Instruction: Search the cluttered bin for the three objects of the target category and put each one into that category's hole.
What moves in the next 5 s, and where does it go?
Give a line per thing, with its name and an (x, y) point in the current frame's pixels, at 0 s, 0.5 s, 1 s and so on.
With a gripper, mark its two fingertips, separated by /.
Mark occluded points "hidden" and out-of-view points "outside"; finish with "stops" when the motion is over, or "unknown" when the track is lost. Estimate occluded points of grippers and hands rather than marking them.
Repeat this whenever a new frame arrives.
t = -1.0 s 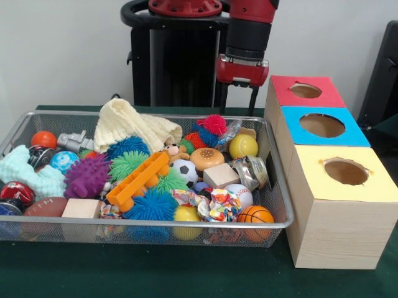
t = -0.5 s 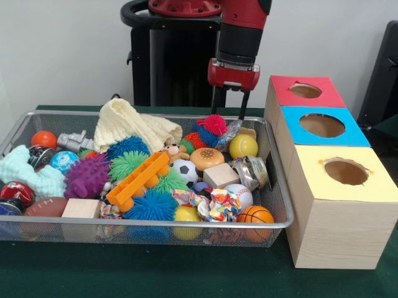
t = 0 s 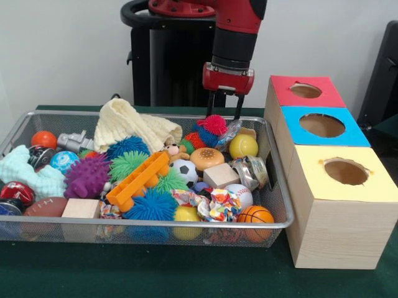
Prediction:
multicolored spiky caterpillar toy: (203, 133) (205, 133) (206, 133) (204, 133) (202, 134) (200, 136) (201, 138) (200, 140) (185, 142) (153, 135) (165, 138)
crumpled clear and blue wrapper: (229, 135) (230, 135) (232, 135) (229, 135) (226, 135) (223, 138) (220, 145) (213, 156) (193, 158) (146, 151) (174, 149)
gripper: (229, 123)/(211, 121) (236, 127)/(218, 125) (239, 128)/(221, 125) (233, 128)/(215, 125) (228, 127)/(209, 124) (228, 134)/(209, 131) (229, 144)/(210, 140) (225, 151)/(205, 147) (204, 152)/(183, 148) (132, 139)/(112, 134) (104, 119)/(85, 114)

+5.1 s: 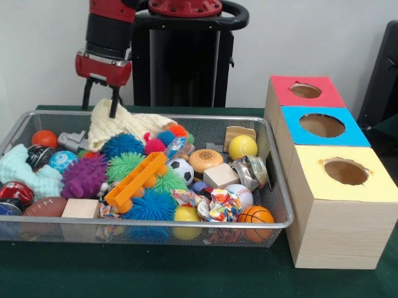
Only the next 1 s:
gripper: (108, 114)/(89, 109) (139, 106)/(121, 102) (161, 101)/(144, 98)

